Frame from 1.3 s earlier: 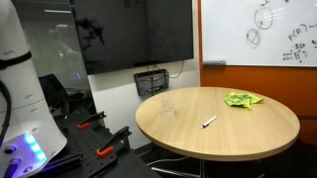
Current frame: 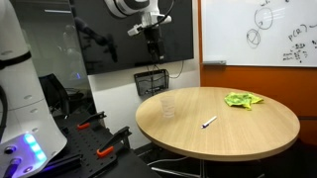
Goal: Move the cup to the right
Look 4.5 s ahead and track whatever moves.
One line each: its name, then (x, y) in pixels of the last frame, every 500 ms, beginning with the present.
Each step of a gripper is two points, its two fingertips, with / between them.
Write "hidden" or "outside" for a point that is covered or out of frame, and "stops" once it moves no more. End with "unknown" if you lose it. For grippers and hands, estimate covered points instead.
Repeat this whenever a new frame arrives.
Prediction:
clear plastic cup: (168, 106) (168, 106) (168, 106) (168, 106) (169, 105) (173, 103) (181, 103) (188, 103) (193, 103) (194, 104)
gripper: (162, 64)/(155, 62) (166, 84)/(160, 80) (170, 95)/(164, 91) (171, 105)/(167, 100) (171, 104)/(170, 103) (176, 98)/(176, 98) (190, 91)/(189, 91) (192, 98)/(192, 98) (194, 101)/(194, 100) (195, 94)/(193, 90)

